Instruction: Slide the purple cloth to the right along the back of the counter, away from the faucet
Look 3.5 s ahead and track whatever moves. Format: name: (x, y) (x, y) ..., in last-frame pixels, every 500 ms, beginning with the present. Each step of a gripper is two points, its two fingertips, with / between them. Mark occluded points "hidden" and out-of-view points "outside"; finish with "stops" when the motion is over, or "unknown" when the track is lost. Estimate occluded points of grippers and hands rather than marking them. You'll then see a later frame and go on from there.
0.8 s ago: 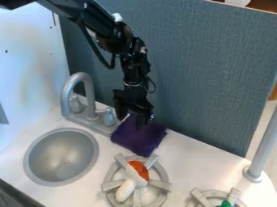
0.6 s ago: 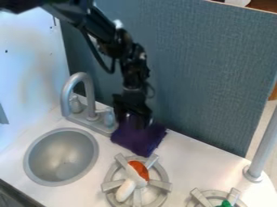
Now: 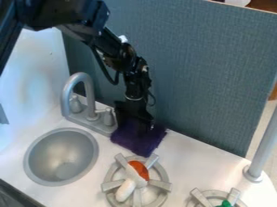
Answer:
purple cloth: (138, 135) (140, 135) (153, 136) (183, 148) (195, 154) (201, 158) stops
black robot gripper: (122, 130)/(140, 137) (127, 131)/(146, 139) (140, 132)/(159, 139) (168, 140)/(188, 149) (179, 142)/(199, 151) (184, 141)/(204, 150) (164, 153)/(185, 167) (163, 179)/(181, 199)

